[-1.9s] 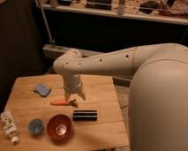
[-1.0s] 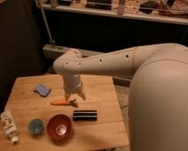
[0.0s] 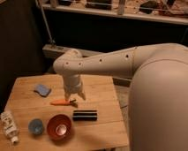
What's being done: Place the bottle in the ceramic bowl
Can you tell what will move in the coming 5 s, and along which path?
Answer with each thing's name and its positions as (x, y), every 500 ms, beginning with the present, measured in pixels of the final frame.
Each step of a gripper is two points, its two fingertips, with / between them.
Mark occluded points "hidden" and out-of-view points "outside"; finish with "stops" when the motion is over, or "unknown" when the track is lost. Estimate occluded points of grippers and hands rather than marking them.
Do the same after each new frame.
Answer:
robot's right gripper: (66, 100)/(85, 98) (66, 100)/(85, 98) (55, 99)/(74, 95) (26, 111)/(46, 99) outside/(17, 110) outside outside outside outside/(7, 110) outside/(10, 112) outside/(10, 111)

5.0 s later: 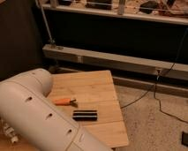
white labeled plastic bottle: (8, 127) (8, 127) (8, 125) (8, 123) (8, 120) (8, 115) (14, 113) (22, 111) (31, 110) (40, 109) (48, 109)
robot's right gripper: outside/(10, 111) outside/(11, 113) outside/(10, 116) outside/(9, 114) outside/(8, 110) outside/(6, 103) outside/(11, 99) (10, 105)/(22, 97) (19, 103)/(31, 97) (29, 102)/(40, 96) (37, 102)/(47, 96)

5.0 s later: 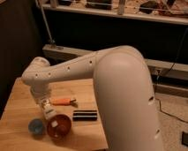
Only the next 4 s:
white labeled plastic bottle: (48, 109) (54, 114) (55, 119) stops
robot's right gripper: (37, 102)/(47, 96) (39, 109)/(55, 99) (39, 115)/(55, 103) (38, 113)/(55, 101) (37, 104)/(55, 93) (45, 84)/(65, 80) (51, 76)/(70, 79) (51, 79)/(71, 82) (51, 85)/(70, 85)

